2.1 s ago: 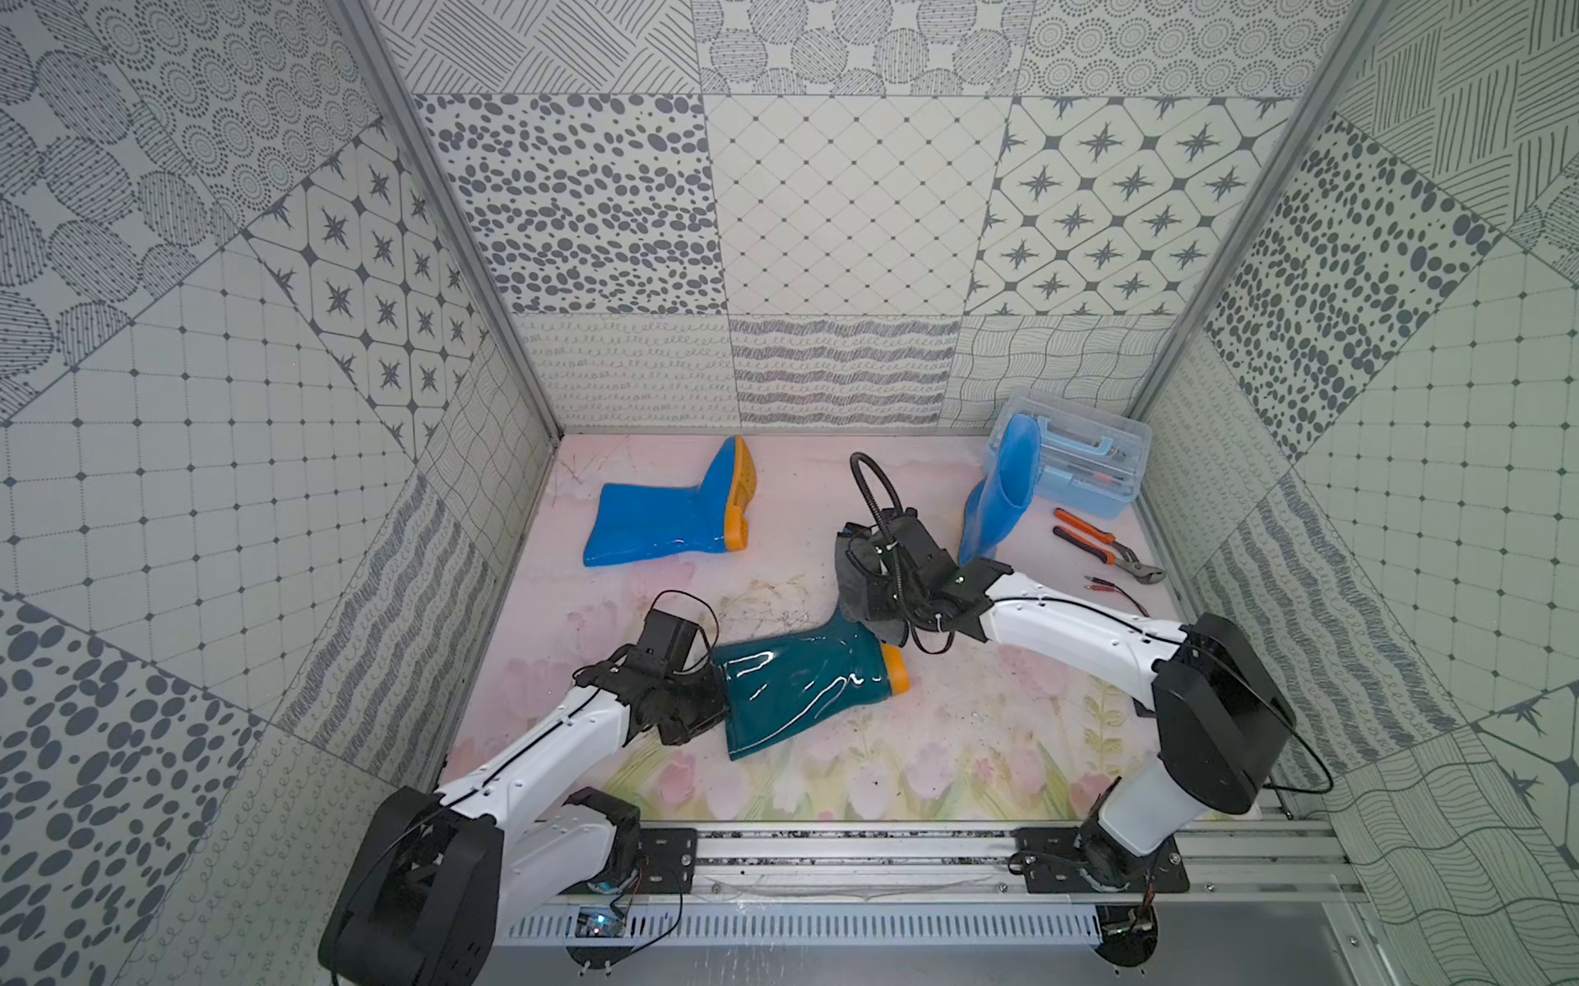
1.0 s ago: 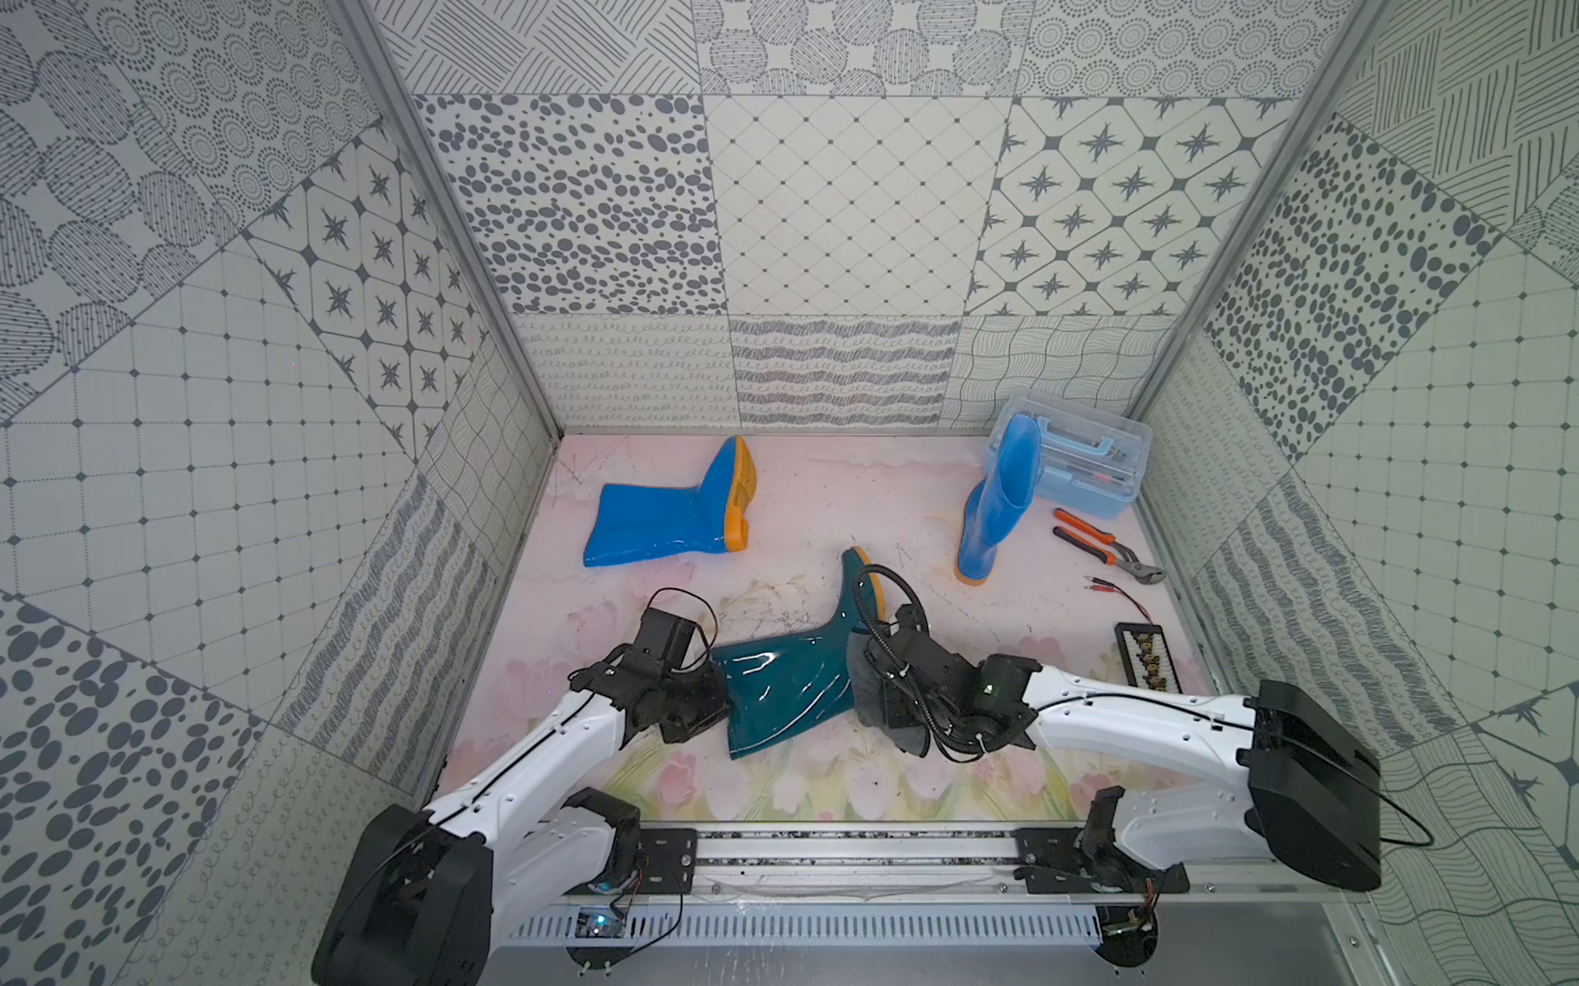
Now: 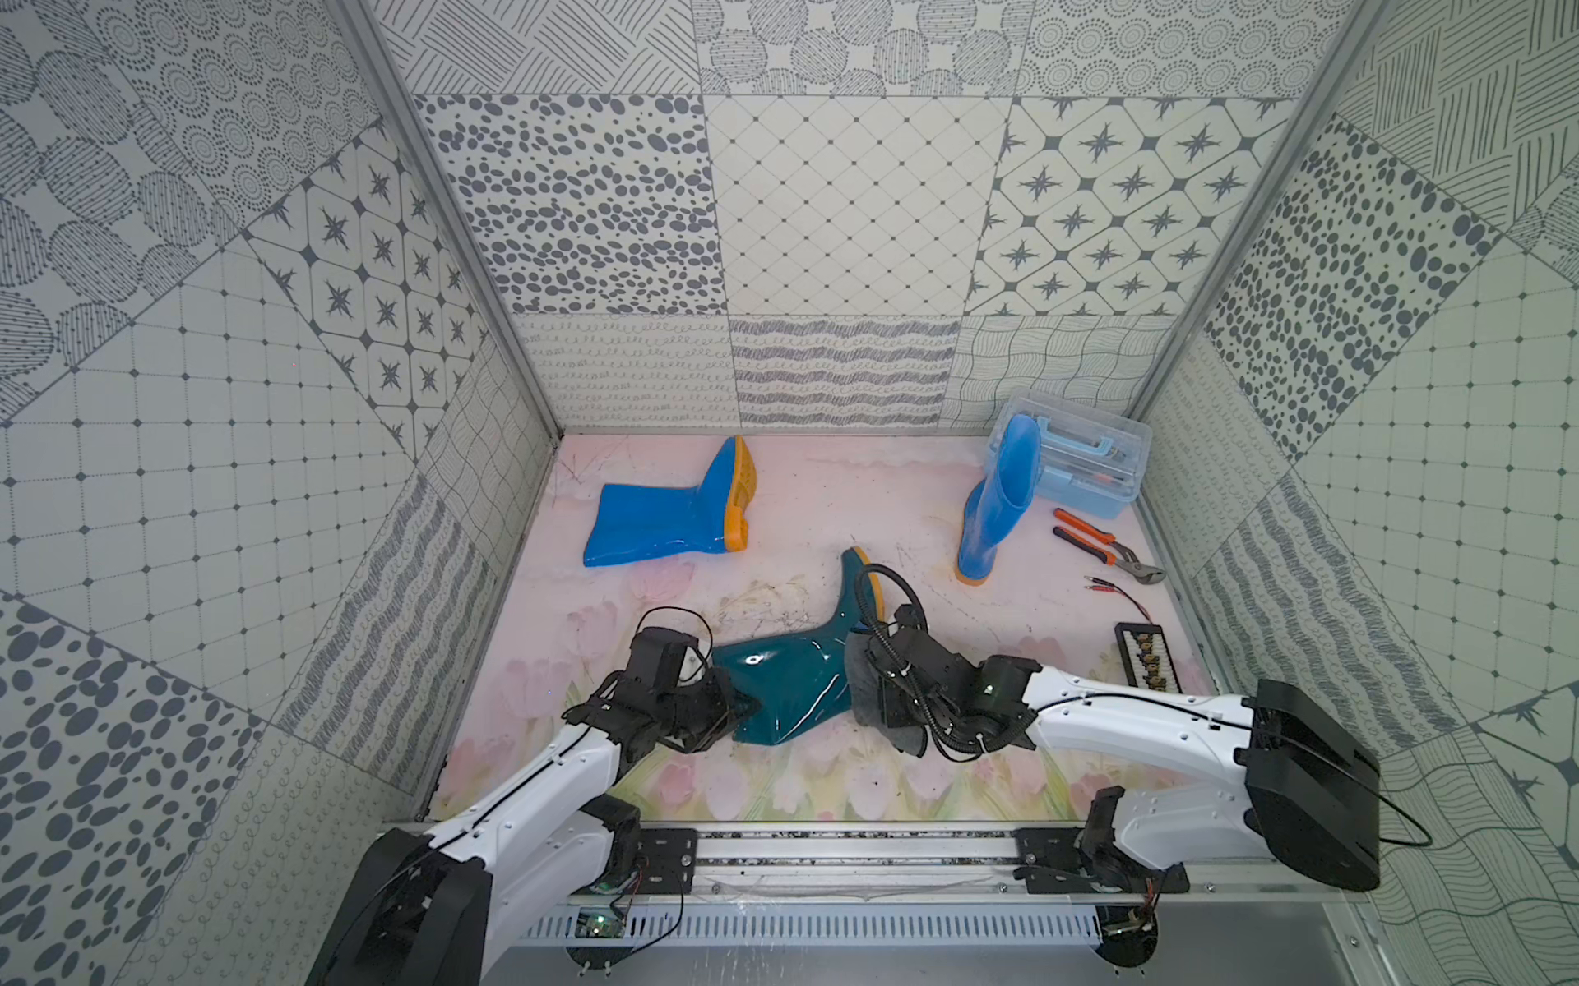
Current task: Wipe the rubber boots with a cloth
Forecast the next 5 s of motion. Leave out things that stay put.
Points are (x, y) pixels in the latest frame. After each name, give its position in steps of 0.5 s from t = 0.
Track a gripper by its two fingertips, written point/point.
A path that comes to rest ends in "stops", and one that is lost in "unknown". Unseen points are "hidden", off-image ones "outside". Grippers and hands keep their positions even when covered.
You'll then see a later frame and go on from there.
teal rubber boot: (814, 663) (759, 667) (703, 672) (677, 670) (759, 653) (796, 666) (798, 674) (797, 673) (800, 671) stops
grey cloth: (888, 688) (900, 657) (911, 626) (930, 606) (976, 629) (1000, 645) (975, 646) (893, 668) (842, 643) (791, 619) (754, 590)
robot's left gripper: (757, 706)/(758, 705) (749, 631)/(750, 631) (669, 599)/(671, 599) (719, 624)/(720, 624) (847, 635)/(848, 635) (890, 670)/(905, 673) (878, 632)/(904, 637) (694, 660)/(728, 652) (726, 682)/(745, 675) stops
robot's right gripper: (882, 692)/(890, 691) (872, 600)/(880, 598) (902, 593)/(910, 592) (922, 610)/(930, 609) (974, 633)/(981, 632) (993, 650)/(1001, 649) (983, 653)/(991, 652) (891, 676)/(899, 674) (877, 647)/(884, 646) (769, 625)/(776, 624) (752, 604)/(759, 603)

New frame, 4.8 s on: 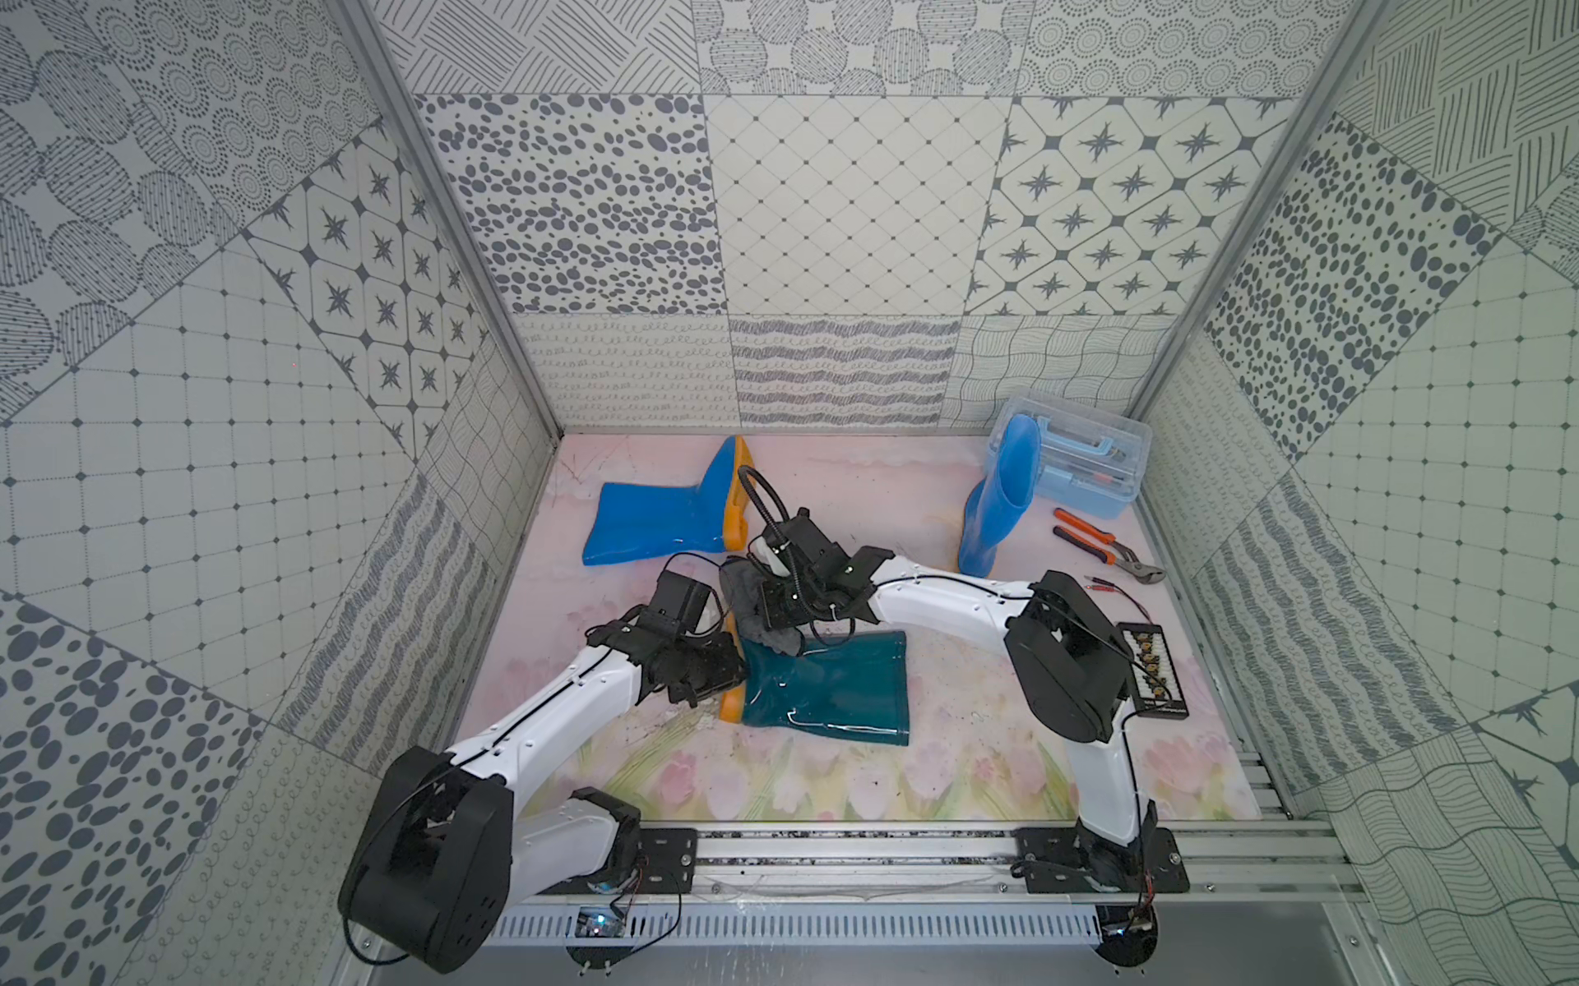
teal rubber boot: (804, 668) (810, 654) (814, 646) (814, 646) (814, 646) (814, 646) (814, 646) (812, 646) (812, 646) (800, 635) (789, 625)
grey cloth: (760, 604) (746, 568) (747, 551) (770, 562) (732, 545) (730, 561) (743, 592) (767, 634) (774, 645) (752, 623) (750, 624)
robot's right gripper: (755, 613)/(761, 612) (747, 592)/(753, 592) (725, 548)/(731, 547) (763, 569)/(770, 569) (709, 549)/(715, 549) (726, 567)/(732, 566) (733, 603)/(739, 602) (757, 656)/(764, 654) (767, 667)/(774, 665) (743, 630)/(749, 628) (747, 643)/(753, 641)

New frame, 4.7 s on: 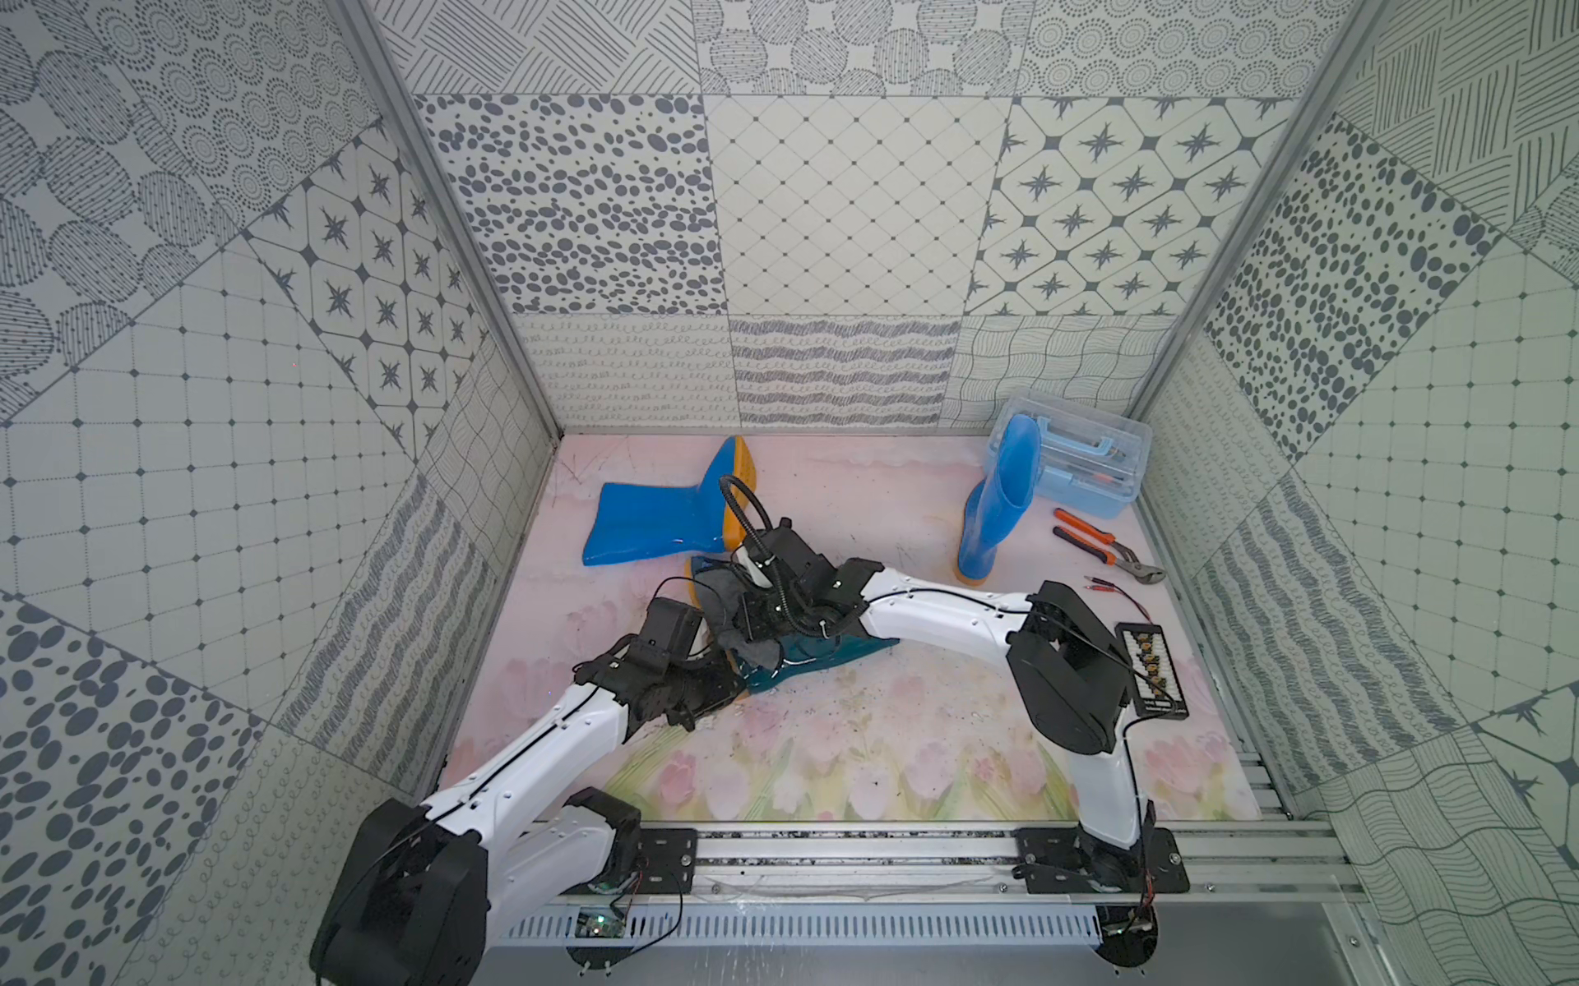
grey cloth: (738, 611) (758, 633) (775, 631) (779, 562) (796, 609) (789, 595) (782, 582) (805, 593) (849, 582) (804, 587) (792, 598)
robot's left gripper: (733, 692)/(739, 688) (735, 706)/(736, 705) (702, 669)/(726, 652) (724, 633)/(742, 619) (731, 636)/(736, 634) (731, 657)/(759, 649) (747, 676)/(760, 672) stops
robot's right gripper: (736, 622)/(742, 620) (751, 662)/(757, 661) (775, 615)/(782, 614) (773, 579)/(779, 577) (801, 653)/(807, 652) (817, 676)/(824, 675) (779, 596)/(786, 595) (802, 602)/(809, 601) (868, 589)/(875, 590) (775, 596)/(782, 595) (809, 601)/(814, 602)

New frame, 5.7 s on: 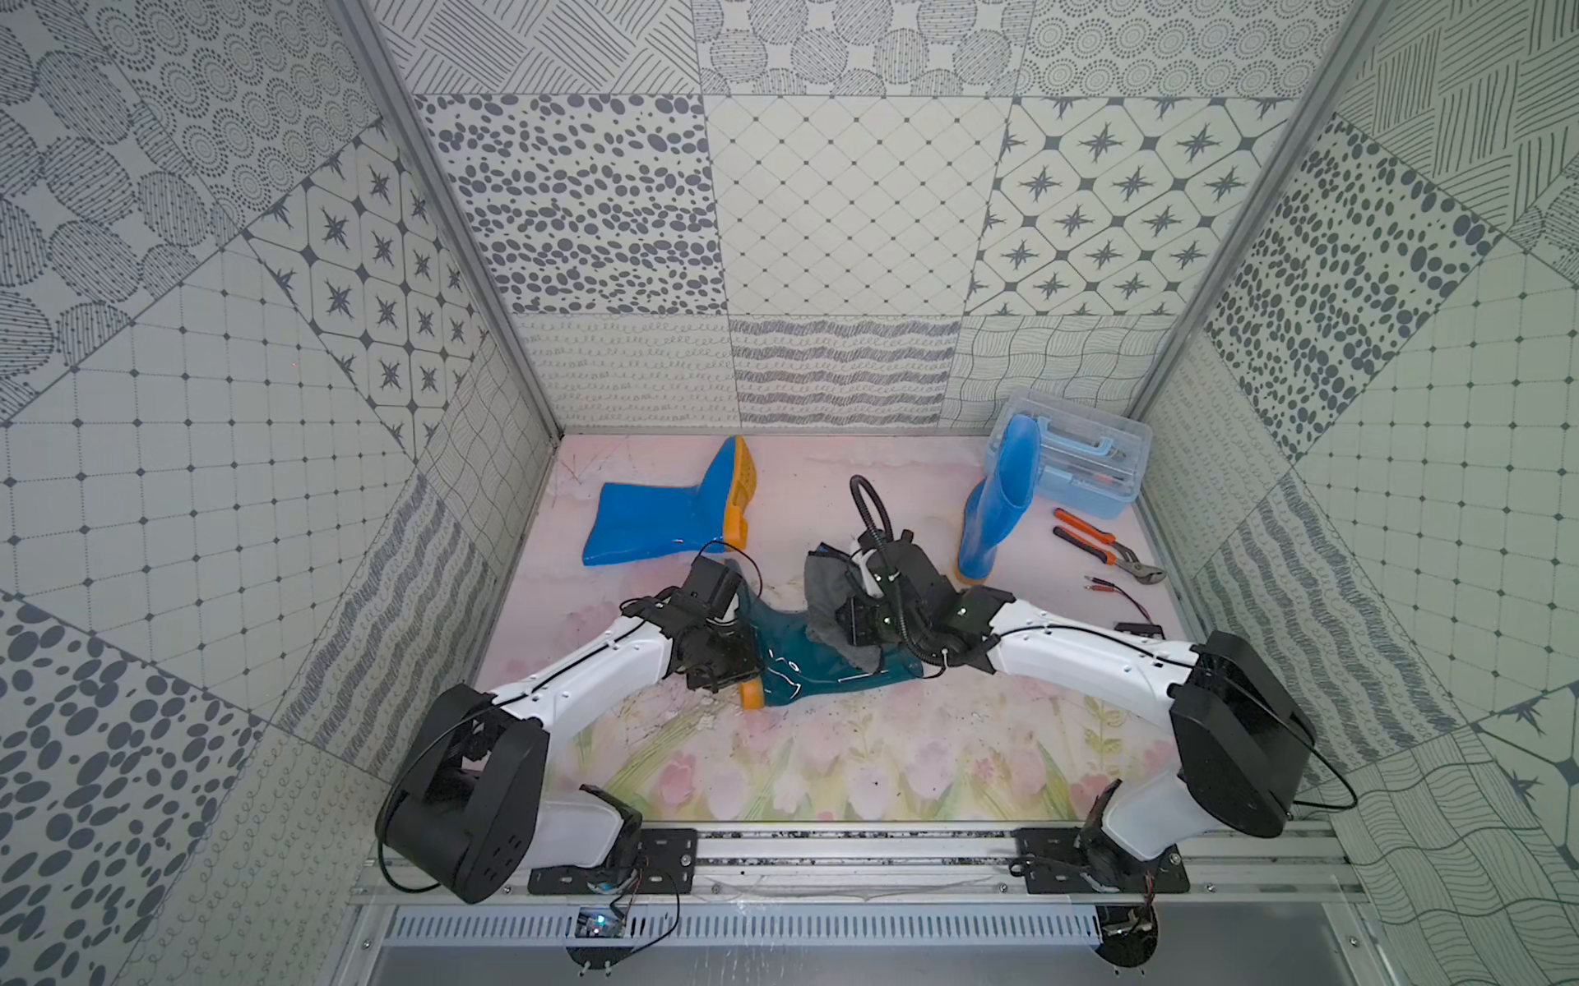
grey cloth: (841, 606) (820, 617) (800, 627) (792, 638) (806, 648) (817, 660) (816, 682) (810, 713) (818, 716) (905, 670) (826, 670)
robot's right gripper: (840, 615)/(846, 614) (804, 660)/(810, 660) (890, 647)/(896, 648) (766, 654)/(772, 653) (891, 647)/(897, 648) (794, 673)/(801, 671) (847, 678)/(854, 678) (861, 683)/(867, 682) (813, 727)/(819, 724) (906, 673)/(913, 673) (806, 674)/(813, 672)

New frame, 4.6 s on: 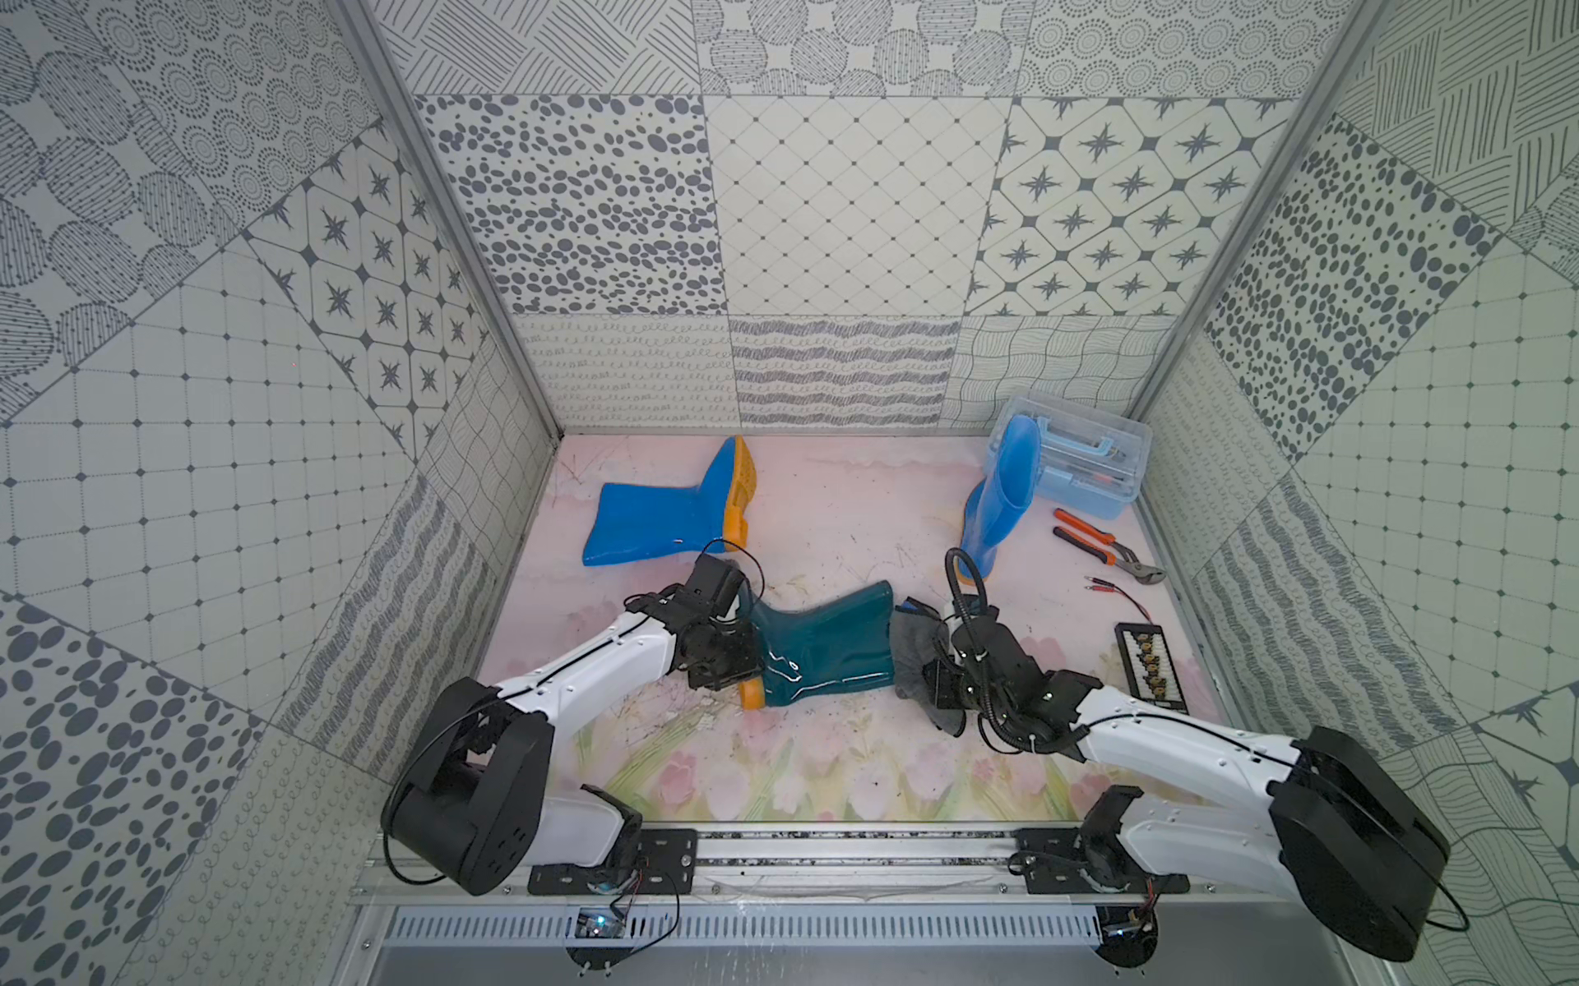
grey cloth: (925, 661) (802, 673) (905, 663) (887, 623) (773, 600) (862, 611) (904, 638) (834, 667) (898, 676) (961, 685) (999, 690)
robot's right gripper: (922, 672)/(929, 672) (796, 683)/(802, 681) (883, 688)/(889, 689) (877, 624)/(883, 625) (750, 610)/(755, 610) (868, 628)/(874, 629) (906, 645)/(913, 644) (826, 675)/(833, 673) (950, 675)/(957, 676) (1007, 694)/(1015, 698) (996, 656)/(1047, 680)

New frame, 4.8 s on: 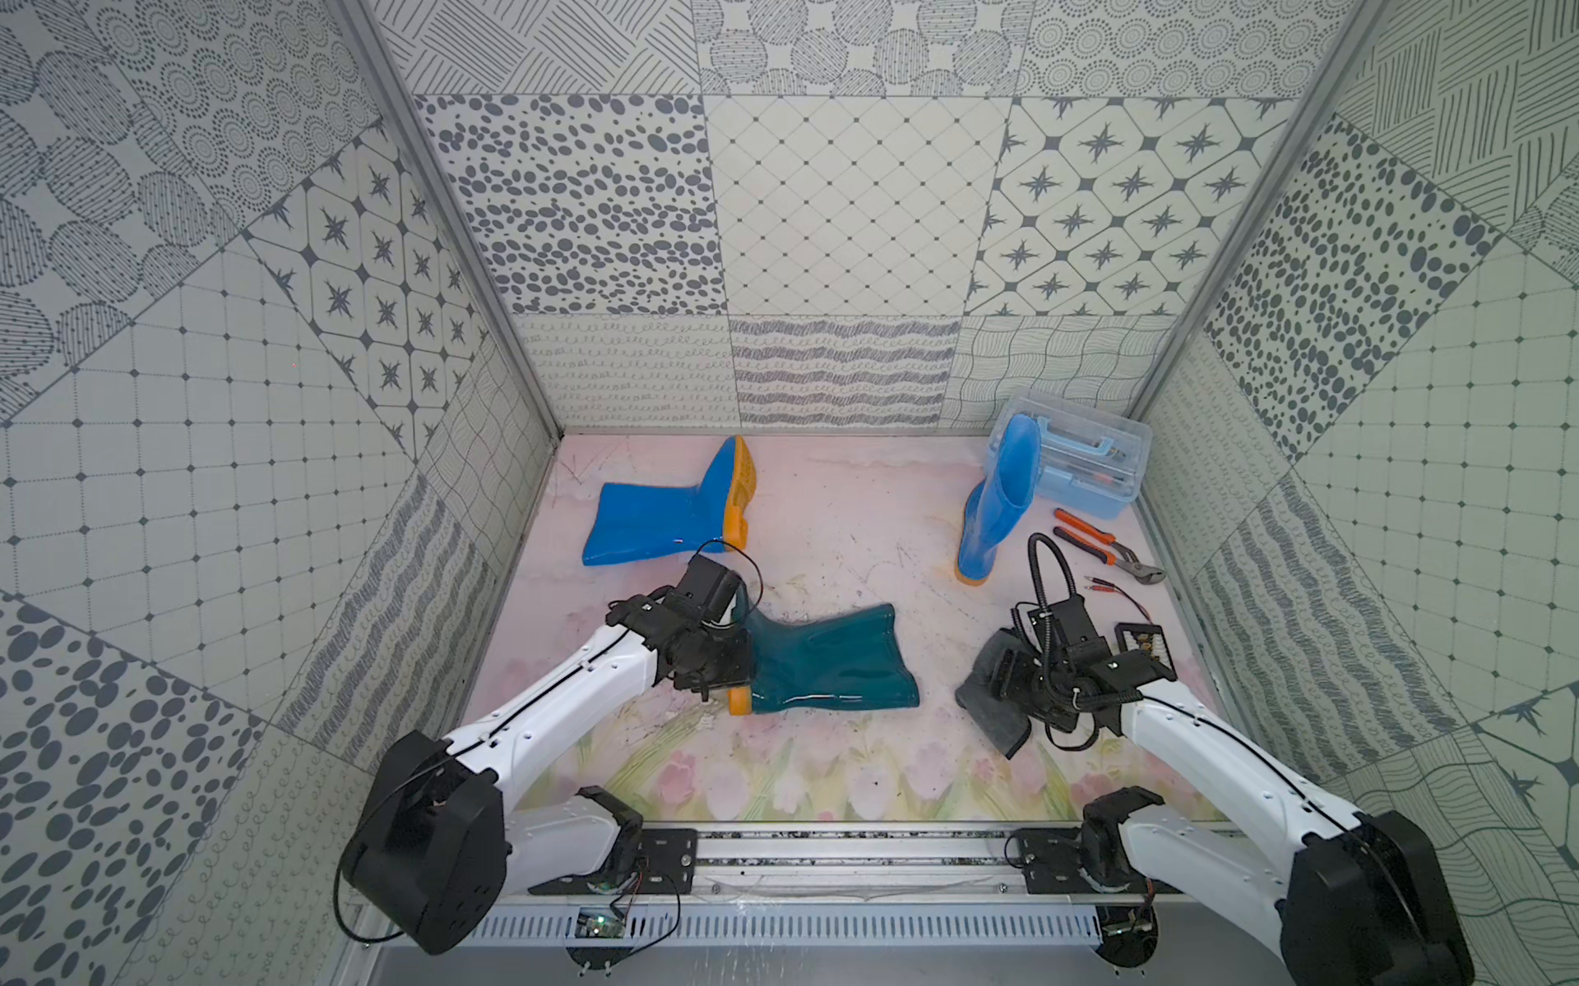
teal rubber boot: (809, 651) (809, 656) (808, 661) (799, 661) (789, 633) (806, 574) (834, 512) (869, 476) (879, 471) stops
robot's left gripper: (730, 674)/(753, 671) (715, 668)/(744, 667) (739, 669)/(764, 673) (733, 685)/(758, 691) (721, 690)/(753, 689) (766, 638)/(793, 634) (805, 555)/(829, 551) (849, 510)/(870, 505) (858, 503)/(879, 499) (852, 503)/(873, 499) (834, 488)/(857, 485)
robot's right gripper: (989, 682)/(1031, 704) (1003, 642)/(1052, 662) (903, 689)/(942, 693) (882, 692)/(893, 694) (875, 629)/(877, 630) (850, 538)/(851, 538) (862, 468)/(864, 468) (911, 432)/(913, 432) (908, 429)/(911, 429) (898, 423)/(919, 423) (902, 401)/(928, 400)

